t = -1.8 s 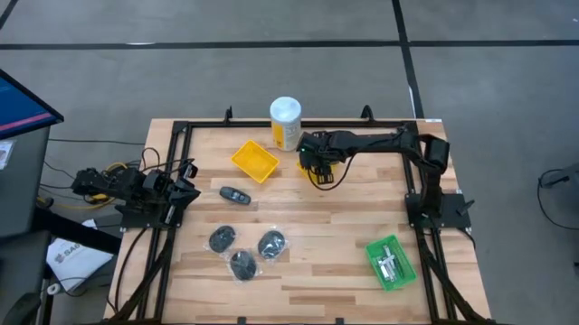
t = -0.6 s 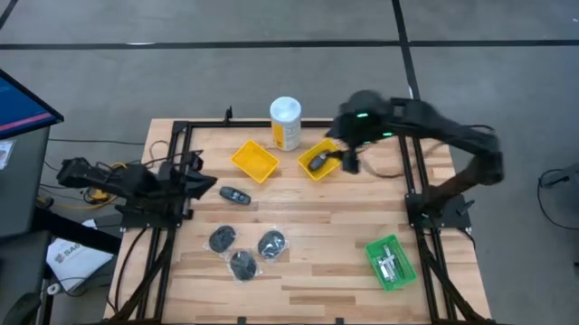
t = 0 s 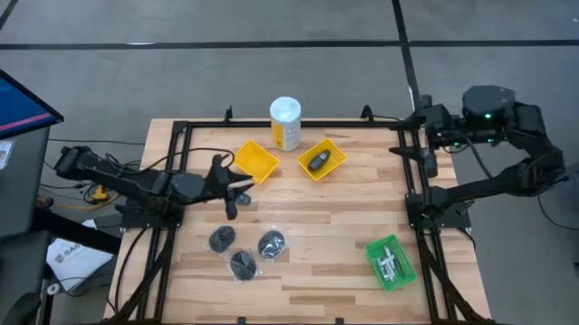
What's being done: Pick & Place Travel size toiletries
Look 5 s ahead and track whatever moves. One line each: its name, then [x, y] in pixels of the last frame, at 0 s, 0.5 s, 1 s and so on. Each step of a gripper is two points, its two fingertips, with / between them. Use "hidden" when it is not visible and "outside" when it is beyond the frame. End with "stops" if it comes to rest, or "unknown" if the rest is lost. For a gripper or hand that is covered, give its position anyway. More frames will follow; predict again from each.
dark roll-on deodorant: [235, 195] [235, 195] [235, 195] [235, 195] [235, 195] [236, 196] [241, 181] [248, 144] [265, 125] [281, 128] [283, 137]
robot's left gripper: [253, 178]/[255, 184] [245, 182]/[247, 200] [246, 187]/[244, 204] [238, 188]/[236, 208] [234, 192]/[232, 210] [234, 196]/[233, 206] [242, 183]/[245, 193] [245, 130]/[249, 141] [270, 118]/[276, 132] [282, 117]/[287, 132] [289, 131]/[291, 146]
robot's right gripper: [385, 149]/[385, 130] [391, 152]/[391, 133] [385, 153]/[386, 134] [382, 154]/[382, 135] [382, 154]/[382, 136] [382, 154]/[382, 136] [364, 148]/[365, 129] [312, 129]/[315, 110] [288, 127]/[290, 110] [286, 130]/[288, 110] [287, 135]/[287, 111]

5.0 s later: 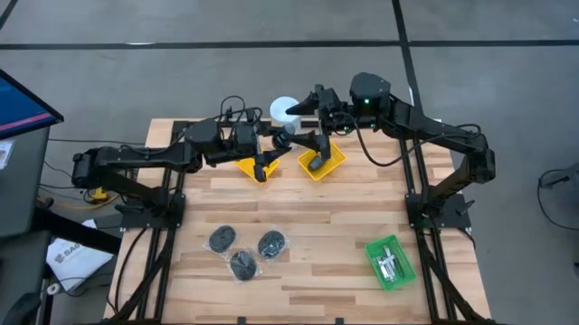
dark roll-on deodorant: [283, 137] [287, 146] [292, 151] [291, 155] [291, 156] [297, 155] [305, 154] [304, 145] [298, 130] [298, 129] [299, 134]
robot's left gripper: [289, 131]/[291, 146] [293, 142]/[293, 157] [300, 149]/[298, 164] [301, 153]/[296, 168] [301, 154]/[296, 169] [301, 160]/[295, 174] [304, 147]/[302, 162] [318, 151]/[318, 163] [299, 119]/[305, 132] [299, 119]/[305, 133] [302, 125]/[307, 139]
robot's right gripper: [287, 135]/[287, 111] [292, 148]/[285, 122] [299, 162]/[287, 137] [300, 171]/[286, 148] [300, 164]/[288, 146] [301, 161]/[295, 154] [324, 138]/[318, 131] [359, 111]/[358, 103] [312, 120]/[315, 102] [297, 125]/[300, 107] [289, 135]/[291, 117]

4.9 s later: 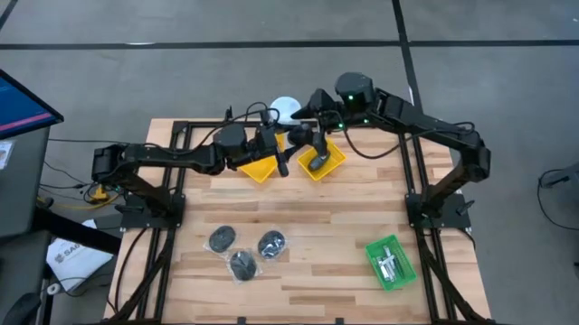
dark roll-on deodorant: [299, 135] [298, 133] [297, 131] [297, 127] [297, 125] [297, 125] [300, 120] [307, 118] [314, 134] [320, 149] [320, 160]
robot's left gripper: [302, 125]/[307, 140] [301, 123]/[307, 137] [300, 122]/[306, 136] [300, 120]/[306, 134] [298, 117]/[305, 131] [298, 117]/[305, 131] [297, 115]/[305, 131] [274, 109]/[284, 128] [218, 123]/[224, 133] [218, 140]/[219, 142] [221, 145]/[221, 145]
robot's right gripper: [289, 136]/[291, 118] [290, 133]/[291, 122] [291, 128]/[292, 122] [292, 132]/[293, 120] [295, 130]/[297, 113] [295, 125]/[296, 119] [296, 122]/[296, 116] [324, 94]/[326, 87] [334, 126]/[336, 121] [328, 149]/[330, 143] [327, 156]/[328, 150]

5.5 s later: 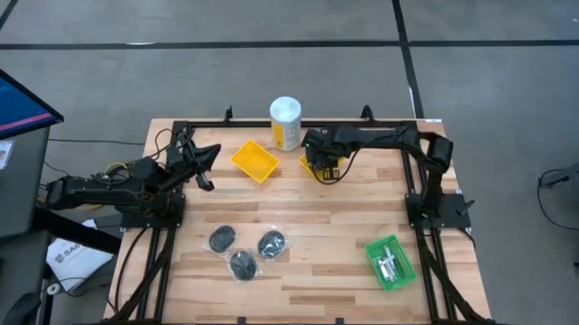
robot's left gripper: [221, 145]/[221, 145] [221, 145]/[221, 145] [222, 145]/[222, 146] [248, 178]/[248, 178] [254, 199]/[254, 199] [275, 227]/[275, 227] [282, 225]/[281, 242] [280, 231]/[280, 248] [278, 232]/[279, 244] [281, 233]/[281, 234] [256, 247]/[257, 250]
robot's right gripper: [326, 159]/[326, 153] [326, 163]/[326, 152] [318, 157]/[318, 144] [353, 133]/[355, 116] [406, 135]/[408, 127] [411, 147]/[411, 144] [399, 165]/[399, 161] [383, 174]/[383, 174] stops

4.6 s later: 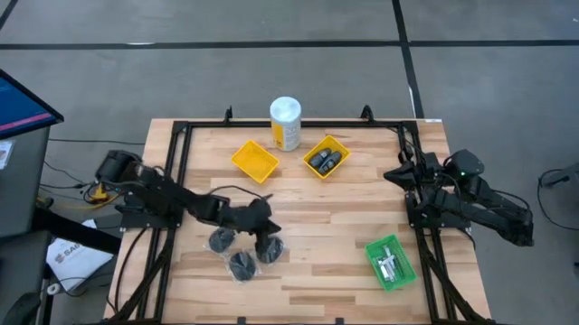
black disc in clear wrapper: [270, 249] [270, 249] [270, 249] [270, 249] [270, 249] [270, 248] [270, 241] [273, 234] [271, 231] [279, 212] [258, 152]
robot's left gripper: [281, 230]/[281, 231] [252, 252]/[254, 257] [259, 251]/[258, 264] [274, 272]/[268, 282] [279, 264]/[265, 282] [282, 252]/[269, 271] [277, 245]/[268, 259] [275, 242]/[273, 247] [275, 243]/[275, 243] [284, 225]/[284, 225] [268, 159]/[268, 159]

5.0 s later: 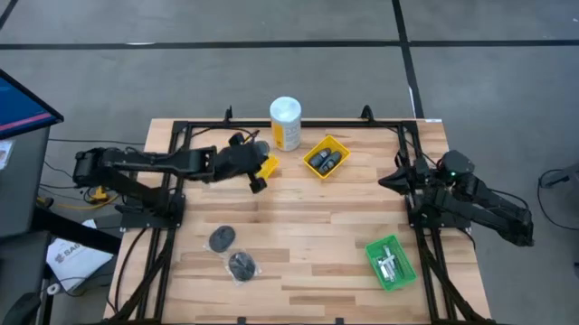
robot's left gripper: [268, 159]/[268, 159] [264, 164]/[264, 164] [257, 157]/[257, 157] [261, 158]/[261, 158] [263, 156]/[265, 160] [259, 146]/[264, 152] [258, 220]/[255, 227] [253, 246]/[247, 259] [262, 260]/[253, 275] [261, 267]/[254, 280] [260, 268]/[254, 278]
robot's right gripper: [378, 181]/[378, 181] [364, 188]/[364, 188] stops

